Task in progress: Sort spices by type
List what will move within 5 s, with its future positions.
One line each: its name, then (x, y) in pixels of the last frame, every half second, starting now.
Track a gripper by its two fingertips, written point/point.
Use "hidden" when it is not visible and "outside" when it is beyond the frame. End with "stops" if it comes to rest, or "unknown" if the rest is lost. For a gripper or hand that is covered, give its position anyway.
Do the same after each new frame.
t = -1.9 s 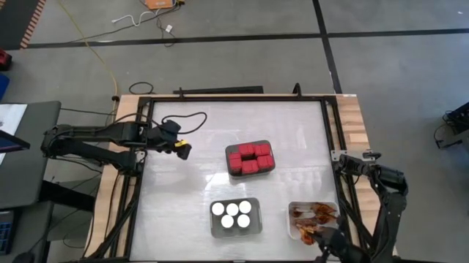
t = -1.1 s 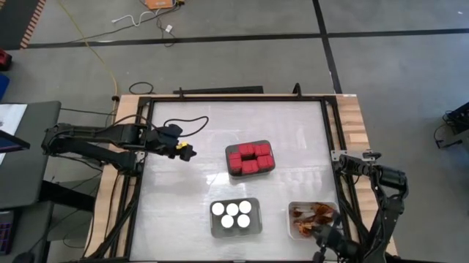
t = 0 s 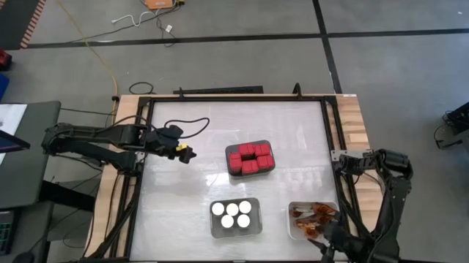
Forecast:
robot's left gripper: (191, 152)/(197, 154) (192, 153)/(197, 156) (192, 153)/(197, 156) (192, 152)/(197, 156) (193, 150)/(195, 158) (192, 149)/(193, 158) (186, 154)/(184, 164) (185, 154)/(183, 164) (184, 148)/(184, 157) stops
robot's right gripper: (308, 238)/(312, 227) (305, 241)/(310, 230) (319, 247)/(321, 235) (307, 227)/(309, 220) (287, 207)/(287, 204) (264, 192)/(265, 189) (256, 175)/(256, 175) (264, 154)/(264, 154) (278, 151)/(278, 151) (287, 155)/(287, 155) (291, 154)/(291, 153)

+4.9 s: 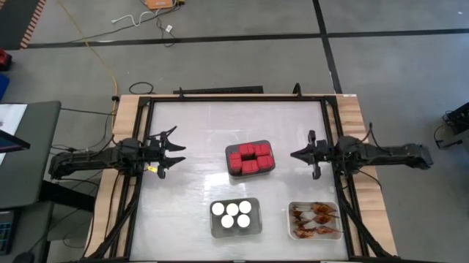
robot's right gripper: (291, 155)/(290, 154) (294, 157)/(293, 156) (290, 161)/(290, 161) (295, 167)/(295, 167) stops

